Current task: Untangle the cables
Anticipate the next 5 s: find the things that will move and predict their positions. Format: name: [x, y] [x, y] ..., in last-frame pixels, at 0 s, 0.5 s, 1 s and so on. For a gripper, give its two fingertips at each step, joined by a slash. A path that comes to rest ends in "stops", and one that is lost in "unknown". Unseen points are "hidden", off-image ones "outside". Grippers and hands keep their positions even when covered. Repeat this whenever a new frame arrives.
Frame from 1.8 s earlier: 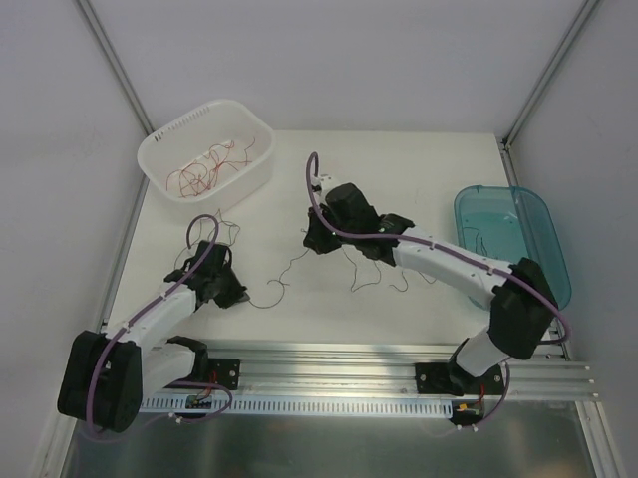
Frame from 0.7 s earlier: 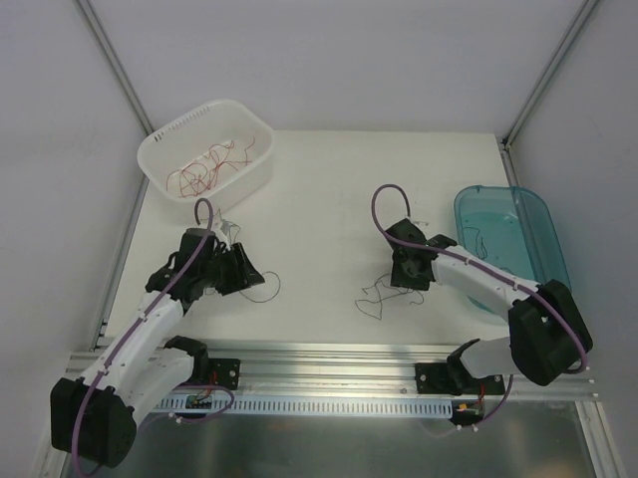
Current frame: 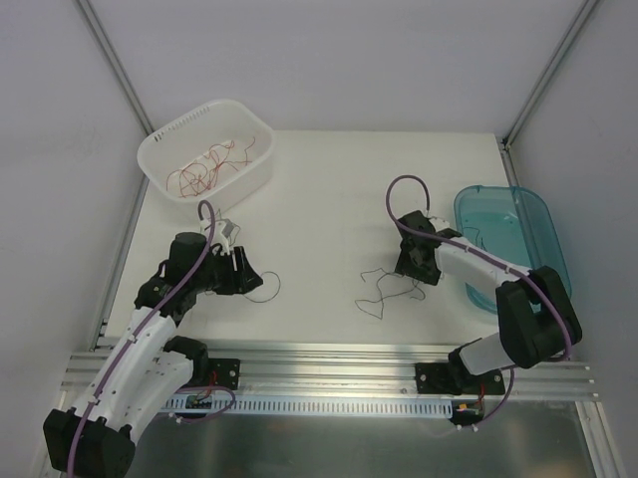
thin black cable: [392, 290] [397, 281] [415, 235] [491, 239] [490, 252] [483, 265] [451, 280] [439, 285] [439, 285] [450, 269] [494, 252]
robot's right gripper: [405, 273]/[424, 280] [414, 275]/[414, 275] [448, 209]/[448, 209] [539, 208]/[539, 208] [514, 227]/[543, 253] [488, 216]/[520, 240] [512, 232]/[536, 263] [407, 265]/[435, 266] [381, 287]/[404, 277] [399, 262]/[399, 262] [535, 179]/[535, 179]

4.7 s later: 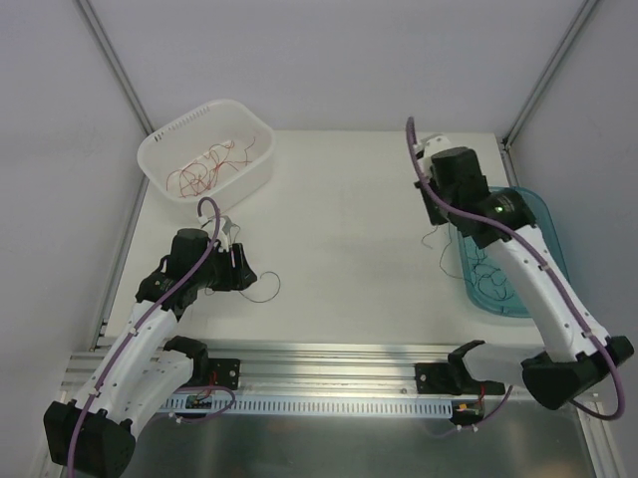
thin black cable: [460, 255] [524, 249] [497, 271] stops
thin black cable: [233, 276] [233, 276] [233, 276] [233, 276] [233, 276] [233, 276] [251, 279] [319, 284] [308, 277] stops
thin black cable: [216, 248] [216, 248] [216, 248] [216, 248] [216, 248] [216, 248] [234, 257] [321, 271] [300, 264] stops
robot's left gripper: [239, 276]/[255, 276] [239, 276]/[255, 276] [239, 276]/[255, 276] [239, 276]/[255, 277] [220, 281]/[238, 274] [194, 278]/[209, 270] [255, 269]/[256, 269] [303, 271]/[304, 271] [306, 280]/[307, 280] stops
robot's right gripper: [437, 205]/[437, 205] [569, 193]/[569, 193] [515, 256]/[523, 265] [510, 227]/[535, 257] [434, 237]/[465, 246] [398, 282]/[426, 279] [366, 292]/[392, 284] [359, 278]/[384, 275] [329, 286]/[346, 284] [317, 286]/[331, 283] [315, 286]/[326, 283]

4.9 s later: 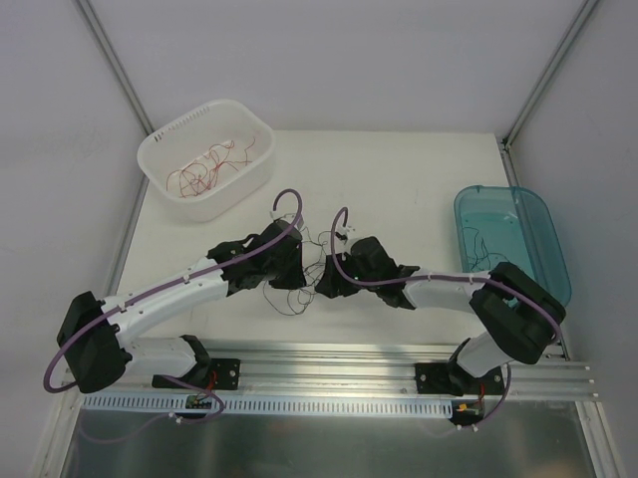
thin black cable: [308, 277] [305, 275] [344, 255] [383, 235] [288, 265] [279, 265] [277, 265] [286, 267] [377, 206] [421, 224] [428, 249]
thin black cable: [298, 264] [294, 263] [291, 250] [287, 237] [235, 232] [236, 242] [236, 245] [238, 244] [242, 239] [232, 242] [226, 252]
robot's left gripper: [305, 282]/[306, 282] [303, 283]/[304, 284] [248, 271]/[249, 271] [239, 245]/[239, 245] [190, 251]/[190, 251] [208, 266]/[208, 266] [209, 268]/[210, 267] [206, 268]/[207, 267] [198, 270]/[199, 269] [169, 279]/[170, 278] [164, 284]/[165, 282]
robot's right gripper: [316, 288]/[328, 284] [315, 280]/[315, 280] [383, 245]/[383, 245] [436, 226]/[436, 226] [456, 227]/[456, 227] [331, 269]/[351, 265] [282, 281]/[300, 282] [299, 276]/[299, 276] [449, 174]/[449, 174] [517, 184]/[517, 184] [538, 198]/[538, 198]

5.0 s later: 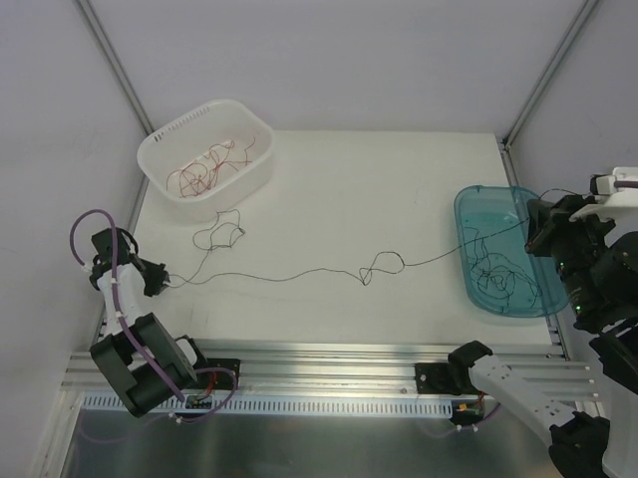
thin black cable: [429, 251] [393, 265] [378, 269] [384, 275] [388, 279] [388, 280] [384, 281] [393, 283] [456, 276] [487, 229] [495, 249]
thin black cable: [225, 253] [246, 252] [258, 252] [264, 252] [269, 251] [271, 251] [272, 251] [264, 251] [243, 258] [253, 270] [261, 278]
robot's left gripper: [165, 284]/[166, 281] [206, 270]/[231, 252] [251, 286]/[278, 285] [307, 281]/[333, 291] [355, 269]/[372, 282] [366, 274]/[378, 280] [370, 278]/[371, 278] [269, 243]/[270, 243] [243, 255]/[244, 254] [276, 286]/[282, 284] [302, 298]/[317, 297]
robot's right gripper: [533, 199]/[533, 199] [411, 238]/[411, 238] [399, 248]/[399, 248] [411, 271]/[411, 271] [413, 282]/[413, 282] [414, 283]/[414, 283] [417, 284]/[417, 284] [445, 283]/[445, 283] [463, 269]/[463, 269] [504, 214]/[504, 214] [532, 226]/[532, 226]

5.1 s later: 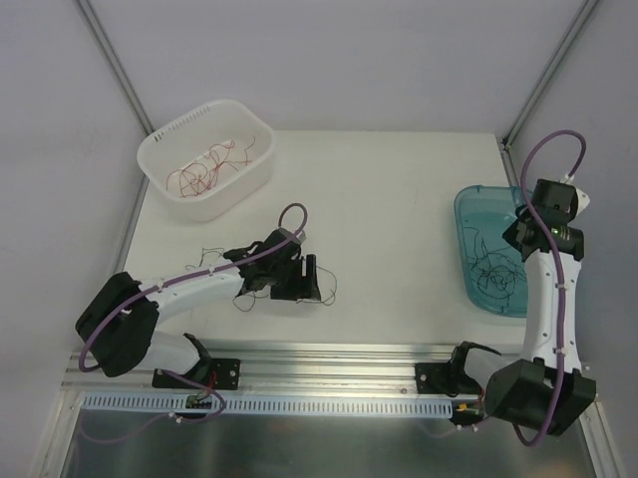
thin black cable: [263, 280] [269, 281] [268, 282] [271, 277] [285, 252] [309, 236] [365, 259] [353, 258] [353, 267] [353, 275] [353, 281]
robot's left gripper: [298, 297]/[320, 297] [264, 273]/[297, 269] [212, 274]/[245, 262] [201, 278]/[235, 267] [199, 277]/[234, 266] [199, 274]/[233, 263] [227, 271]/[258, 265] [290, 276]/[316, 283] [307, 280]/[331, 276] [286, 271]/[312, 264] [239, 246]/[269, 241]
robot's right gripper: [518, 240]/[518, 240] [475, 231]/[501, 250] [344, 264]/[370, 260] [272, 280]/[290, 275] [281, 268]/[281, 268] [334, 173]/[334, 173] [348, 198]/[348, 198] [357, 206]/[357, 206] [359, 211]/[359, 211] [371, 238]/[371, 238] [342, 284]/[355, 278]

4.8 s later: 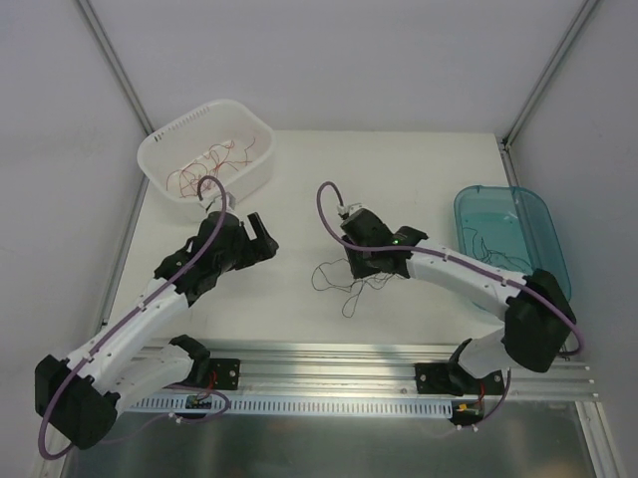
thin black cable: [353, 281] [352, 280] [351, 280] [405, 254] [475, 222] [510, 193] [504, 202] [515, 218] [504, 246] [499, 253] [498, 253]
robot's left gripper: [248, 253]/[276, 244] [222, 245]/[256, 246] [198, 247]/[233, 245] [189, 247]/[225, 242] [188, 247]/[224, 242] [188, 247]/[224, 243] [189, 247]/[225, 243] [189, 247]/[225, 243] [189, 247]/[225, 243] [188, 247]/[226, 243] [158, 248]/[200, 242]
robot's right gripper: [353, 271]/[358, 269] [329, 297]/[348, 283] [334, 294]/[344, 284] [348, 266]/[348, 266] [474, 181]/[474, 181] [541, 167]/[541, 167] [542, 177]/[542, 177] [534, 193]/[534, 193] [518, 255]/[519, 256] [528, 223]/[552, 257] [513, 226]/[554, 251]

